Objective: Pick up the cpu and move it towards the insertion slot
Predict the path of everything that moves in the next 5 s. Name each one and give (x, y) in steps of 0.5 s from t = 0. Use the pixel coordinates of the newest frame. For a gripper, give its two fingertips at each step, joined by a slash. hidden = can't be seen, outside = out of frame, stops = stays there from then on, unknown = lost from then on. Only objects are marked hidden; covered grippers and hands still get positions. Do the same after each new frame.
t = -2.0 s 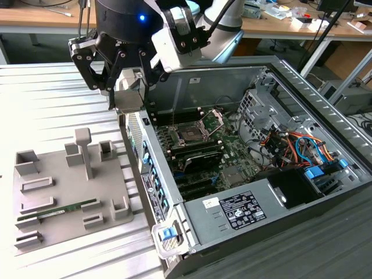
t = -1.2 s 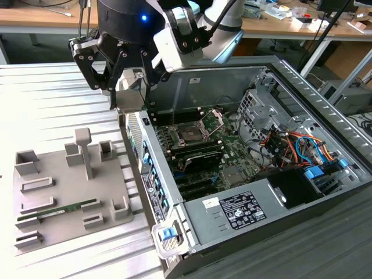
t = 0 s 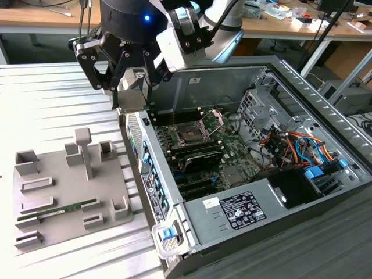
square metal-lidded CPU: (131, 101) (132, 101) (132, 101) (133, 101) (134, 101) (135, 101) (136, 100) (138, 100) (140, 100) stops
gripper: (145, 102)/(118, 107) (146, 102)/(119, 107) (146, 102)/(119, 107) (147, 102)/(120, 107) (148, 102)/(121, 107) (148, 102)/(122, 107) (149, 102)/(122, 107) (150, 102)/(123, 106) (152, 102)/(125, 106) (154, 101)/(128, 106) (155, 101)/(128, 106)

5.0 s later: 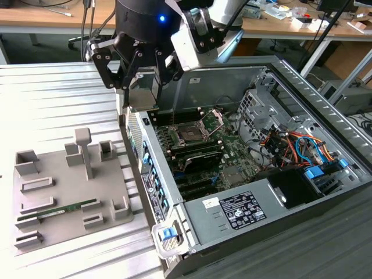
square metal-lidded CPU: (142, 99) (143, 99) (145, 99) (146, 99) (148, 99) (149, 99) (150, 99) (151, 99) (152, 99) stops
gripper: (155, 101)/(128, 106) (156, 101)/(130, 106) (157, 101)/(131, 105) (158, 101)/(132, 105) (160, 100)/(134, 105) (161, 100)/(136, 105) (162, 100)/(136, 105) (163, 100)/(137, 105) (164, 100)/(139, 104) stops

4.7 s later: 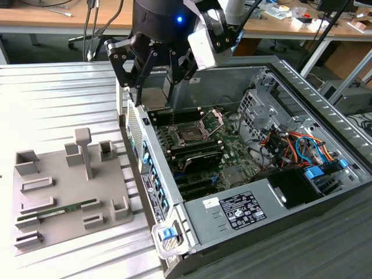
square metal-lidded CPU: (154, 98) (155, 98) (156, 98) (157, 98) (158, 98) (159, 98) (160, 98) (161, 98) stops
gripper: (165, 100)/(140, 104) (167, 100)/(141, 104) (168, 100)/(143, 104) (169, 99)/(144, 104) (169, 99)/(145, 104) (170, 99)/(145, 104) (171, 99)/(146, 103) (172, 99)/(148, 103) stops

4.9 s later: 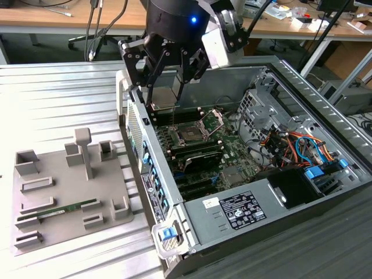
square metal-lidded CPU: (163, 98) (165, 98) (166, 97) (168, 97) (169, 97) (171, 97) (172, 97) (174, 97) (176, 96) (178, 96) (180, 96)
gripper: (175, 99)/(150, 103) (175, 99)/(151, 103) (177, 98)/(152, 103) (178, 98)/(154, 102) (180, 98)/(156, 102) (180, 97)/(156, 101) (181, 97)/(158, 101) (184, 97)/(160, 101) (186, 97)/(163, 101) (188, 97)/(165, 101) (189, 97)/(166, 101)

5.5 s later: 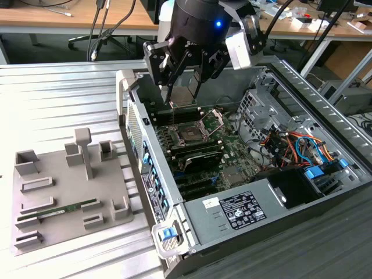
square metal-lidded CPU: (181, 96) (182, 96) (183, 96) (184, 96) (185, 96) (186, 96) (187, 96) (189, 96) (190, 96) (192, 96) (193, 96)
gripper: (191, 97)/(168, 101) (192, 97)/(169, 101) (192, 97)/(170, 101) (193, 97)/(171, 101) (194, 97)/(172, 101) (195, 97)/(173, 101) (197, 97)/(175, 101) (198, 96)/(176, 100) (199, 96)/(177, 100) stops

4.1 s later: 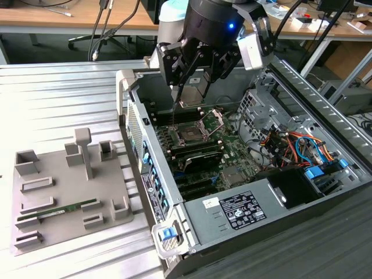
square metal-lidded CPU: (191, 96) (192, 96) (194, 96) (195, 96) (197, 96) (198, 96) (200, 95) (201, 95) (202, 95) stops
gripper: (200, 96)/(178, 100) (201, 96)/(179, 100) (202, 96)/(180, 100) (204, 96)/(183, 100) (206, 96)/(185, 100) (207, 96)/(186, 100) (209, 96)/(188, 99) (210, 96)/(189, 99) (211, 95)/(190, 99) stops

